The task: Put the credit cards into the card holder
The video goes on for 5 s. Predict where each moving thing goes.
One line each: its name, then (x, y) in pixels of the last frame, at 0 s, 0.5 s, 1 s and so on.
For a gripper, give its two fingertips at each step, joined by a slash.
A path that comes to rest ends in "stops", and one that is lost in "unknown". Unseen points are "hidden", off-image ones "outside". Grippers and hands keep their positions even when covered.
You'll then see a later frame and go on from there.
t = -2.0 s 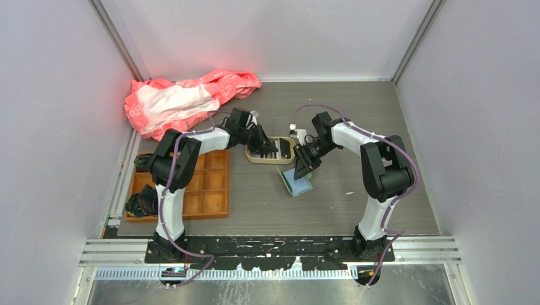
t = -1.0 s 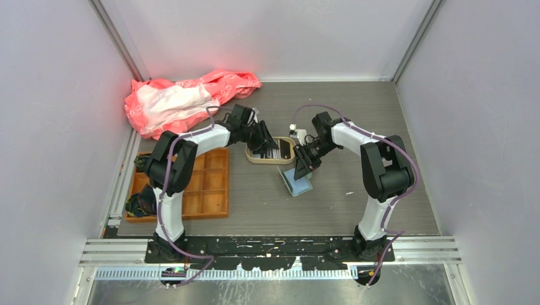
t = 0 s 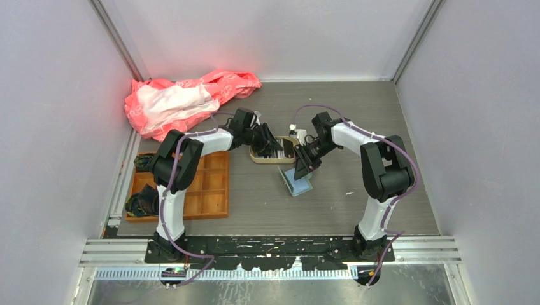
black credit card: hidden (267, 149) (265, 149) (264, 149) (261, 148) (256, 139) (249, 148) (264, 161) (281, 158) stops
robot's left gripper: (277, 153)/(282, 149) (274, 150)/(278, 147) (273, 152)/(274, 150) (269, 153)/(270, 152) (263, 153)/(264, 153) (256, 142)/(256, 142) (243, 152)/(243, 152) (263, 165)/(263, 165) (281, 161)/(281, 161) (282, 161)/(282, 161) (278, 157)/(281, 157)
robot's right gripper: (295, 179)/(297, 177) (295, 179)/(297, 178) (295, 179)/(297, 178) (295, 179)/(297, 178) (295, 179)/(298, 178) (295, 178)/(297, 176) (274, 189)/(276, 187) (286, 176)/(291, 169) (286, 173)/(288, 168) (286, 171)/(286, 170) (287, 175)/(287, 175)

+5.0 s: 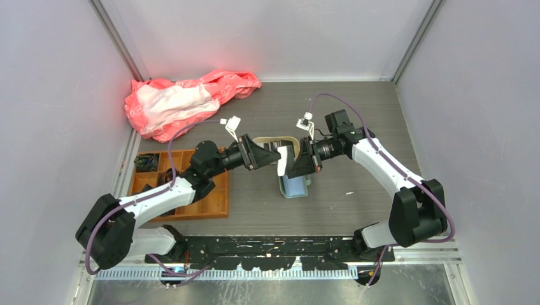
black credit card: (283, 161) (285, 166) (279, 175) (270, 186) (269, 189) (275, 193) (271, 189) (271, 183) (271, 184) (268, 189) (267, 198)
green card holder with blue sleeves: (293, 184) (293, 184) (293, 184) (292, 184) (291, 184) (287, 183) (286, 183) (289, 183) (286, 188) (284, 195) (285, 201)
robot's left gripper: (277, 156)/(280, 156) (283, 154)/(283, 154) (276, 163)/(277, 163) (263, 172)/(263, 172) (262, 177)/(262, 177) (272, 181)/(273, 181) (265, 179)/(265, 179) (268, 173)/(268, 173) (269, 173)/(269, 173) (267, 182)/(267, 183) (267, 188)/(268, 188)
robot's right gripper: (288, 176)/(288, 176) (289, 180)/(289, 180) (291, 180)/(292, 173) (296, 180)/(297, 179) (284, 184)/(285, 183) (279, 184)/(280, 184) (282, 183)/(283, 183) (295, 176)/(301, 173) (295, 181)/(300, 177) (289, 194)/(291, 190) (287, 190)/(291, 181)

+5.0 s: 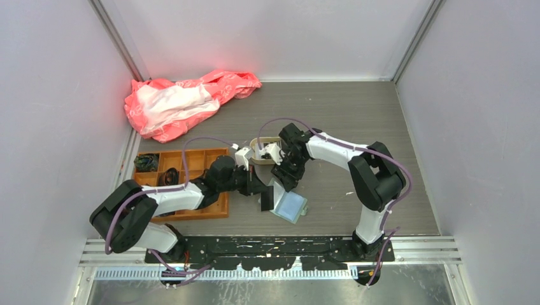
black credit card: (267, 198) (268, 199) (269, 199) (273, 200) (275, 196) (277, 192) (279, 190) (281, 190) (282, 190) stops
robot's left gripper: (267, 188)/(267, 188) (268, 188)/(268, 188) (269, 188)/(269, 189) (272, 189)/(272, 189) (274, 184)/(274, 184) (275, 181)/(275, 181) (273, 179)/(273, 179) (275, 182)/(275, 182) (278, 180)/(278, 180) stops
robot's right gripper: (287, 190)/(291, 183) (306, 213)/(310, 199) (306, 214)/(305, 210) (307, 194)/(307, 194) (301, 190)/(301, 179) (299, 197)/(302, 188) (299, 195)/(302, 188) (298, 196)/(302, 188) (299, 196)/(303, 187) (305, 191)/(308, 187) (306, 190)/(307, 187)

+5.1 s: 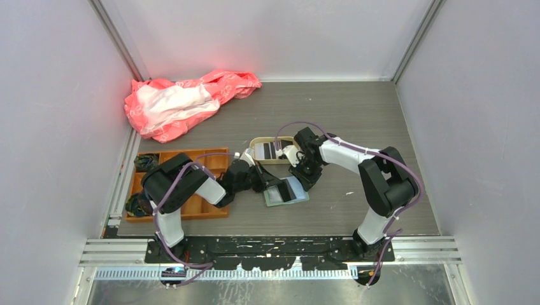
black credit card: (286, 190) (287, 190) (288, 190) (289, 190) hidden hidden (298, 183) stops
robot's right gripper: (306, 190)/(307, 187) (299, 188)/(302, 182) (274, 198)/(274, 196) (278, 195)/(278, 192) (285, 191)/(285, 189) (291, 188)/(292, 184) (299, 180)/(305, 175) (299, 186)/(305, 183) (301, 186)/(307, 183) (300, 186)/(305, 184) (298, 183)/(301, 183)

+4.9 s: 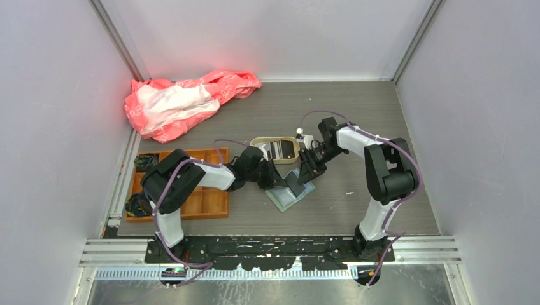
black credit card: (295, 184) (293, 185) (290, 187) (286, 191) (282, 194) (279, 196) (277, 196) (275, 196) stops
robot's left gripper: (286, 186)/(287, 186) (285, 186)/(287, 185) (281, 187)/(284, 185) (279, 188)/(283, 186) (276, 190)/(281, 185) (274, 191)/(281, 185) (275, 189)/(282, 182) (275, 188)/(281, 182) (274, 190)/(280, 184) (263, 187)/(272, 183) (235, 162)/(256, 159)
robot's right gripper: (298, 184)/(301, 183) (294, 186)/(297, 187) (290, 188)/(293, 189) (287, 190)/(288, 190) (286, 192)/(286, 192) (284, 193)/(285, 194) (281, 196)/(282, 196) (282, 196)/(282, 196) (288, 193)/(289, 193) (297, 187)/(300, 186) (290, 144)/(304, 130)

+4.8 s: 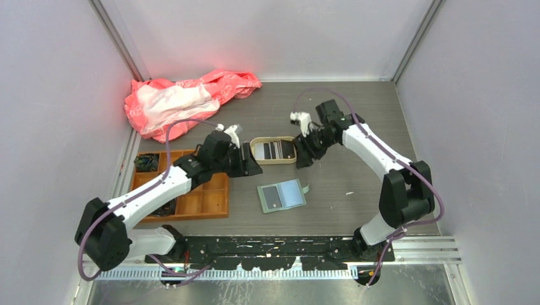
robot's left gripper: (250, 171)/(261, 170) (232, 159)/(248, 154) (247, 163)/(258, 158) (251, 161)/(260, 156) (253, 162)/(261, 157) (255, 161)/(263, 156) (257, 161)/(264, 155) (260, 159)/(267, 154) (265, 148)/(276, 142) (265, 152)/(277, 147) (272, 151)/(282, 146)
robot's right gripper: (297, 167)/(305, 160) (278, 140)/(293, 133) (277, 149)/(291, 146) (281, 150)/(293, 147) (287, 146)/(292, 146) (295, 142)/(299, 142) (299, 141)/(303, 141) (297, 141)/(301, 142) stops

